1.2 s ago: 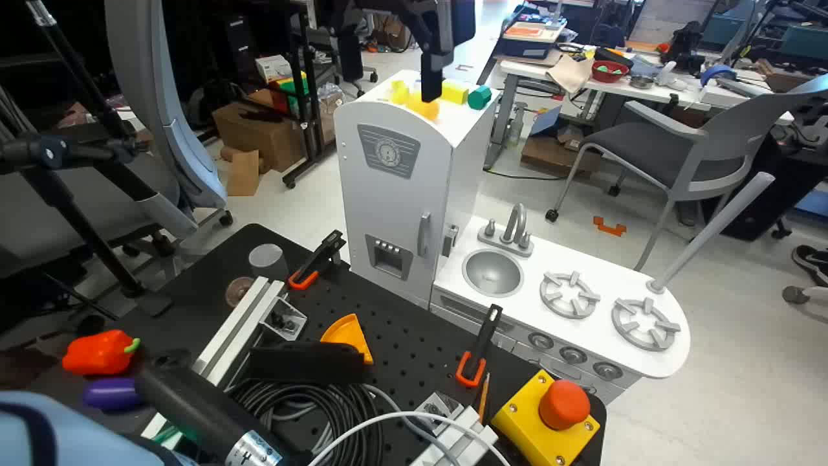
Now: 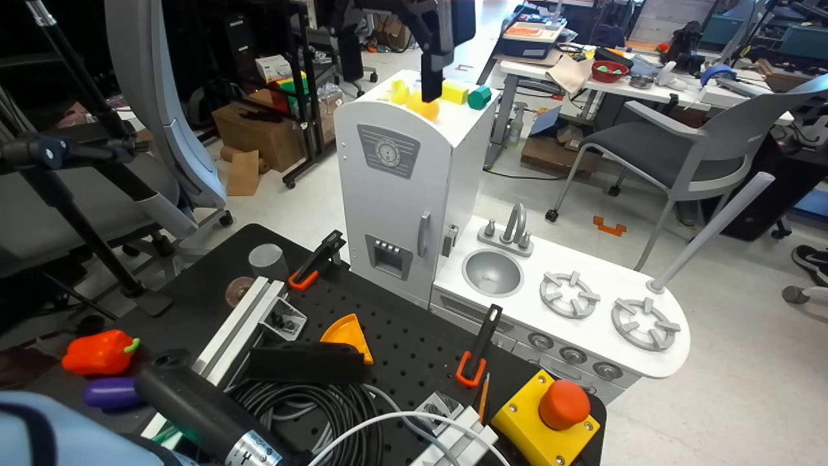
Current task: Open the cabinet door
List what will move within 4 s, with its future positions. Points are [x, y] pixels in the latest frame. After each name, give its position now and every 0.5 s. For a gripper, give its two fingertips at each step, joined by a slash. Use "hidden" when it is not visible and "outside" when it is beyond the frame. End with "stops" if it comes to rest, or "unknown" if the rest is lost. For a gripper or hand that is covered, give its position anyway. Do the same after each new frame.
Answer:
white toy fridge door: [393, 201] [393, 201] [393, 201] [393, 201] [393, 201] [390, 202] [378, 207] [361, 210] [344, 208]
black robot gripper: [353, 80]/[431, 101] [380, 86]/[445, 109] [410, 92]/[459, 119] [434, 91]/[471, 117] [437, 122]/[468, 144] [421, 130]/[452, 156] [399, 143]/[436, 164] [385, 161]/[428, 174] [368, 175]/[418, 184]

